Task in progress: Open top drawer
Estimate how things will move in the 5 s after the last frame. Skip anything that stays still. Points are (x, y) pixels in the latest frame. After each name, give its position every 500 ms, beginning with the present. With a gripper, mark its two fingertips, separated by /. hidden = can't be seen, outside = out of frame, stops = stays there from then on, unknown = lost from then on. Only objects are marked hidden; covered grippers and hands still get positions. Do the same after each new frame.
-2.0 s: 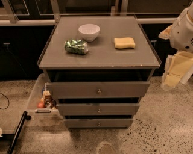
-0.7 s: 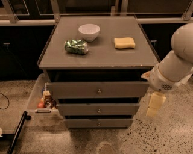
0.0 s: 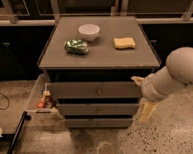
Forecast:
robot gripper with yellow fingers: (131, 78)/(142, 121) (131, 75)/(140, 118) (131, 75)/(139, 117) (131, 76)/(139, 116) (131, 78)/(138, 115) (131, 78)/(138, 115) (129, 76)/(134, 113) (126, 74)/(130, 109) (122, 74)/(126, 107) (122, 74)/(125, 106) (121, 74)/(124, 106)

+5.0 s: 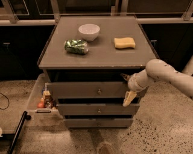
grey top drawer: (99, 84) (98, 85) (98, 86) (98, 86) (98, 87) (99, 88) (98, 89) (98, 90) stops
robot gripper with yellow fingers: (121, 74)/(124, 106) (120, 78)/(122, 101) (119, 81)/(120, 97) (118, 83)/(119, 95) (118, 83)/(119, 98) (121, 84)/(122, 102) (122, 86)/(122, 97) (123, 88)/(122, 99) (123, 88)/(123, 99) (123, 89)/(123, 100) (123, 90)/(123, 101)

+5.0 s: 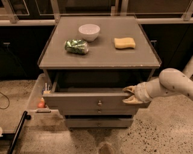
grey top drawer: (98, 91) (98, 91) (98, 91) (98, 92) (99, 94) (99, 96) (99, 100) stops
robot gripper with yellow fingers: (123, 90)/(123, 101) (123, 90)/(123, 101) (123, 91)/(123, 102) (123, 91)/(124, 107) (123, 90)/(129, 119) (127, 98)/(130, 119) (130, 107)/(132, 115) (130, 110)/(132, 117) (130, 110)/(132, 118) (130, 108)/(140, 137) (129, 105)/(142, 150)

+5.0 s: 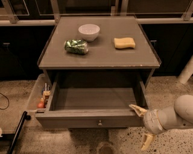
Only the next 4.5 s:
grey top drawer: (99, 101) (99, 101) (99, 101) (99, 103) (99, 104) (99, 106) stops
robot gripper with yellow fingers: (129, 105)/(142, 150) (129, 107)/(140, 148) (128, 109)/(133, 139) (128, 111)/(129, 129) (128, 114)/(130, 128) (129, 117)/(130, 129) (129, 117)/(130, 129) (128, 115)/(134, 134) (127, 107)/(143, 146) (129, 92)/(146, 138)

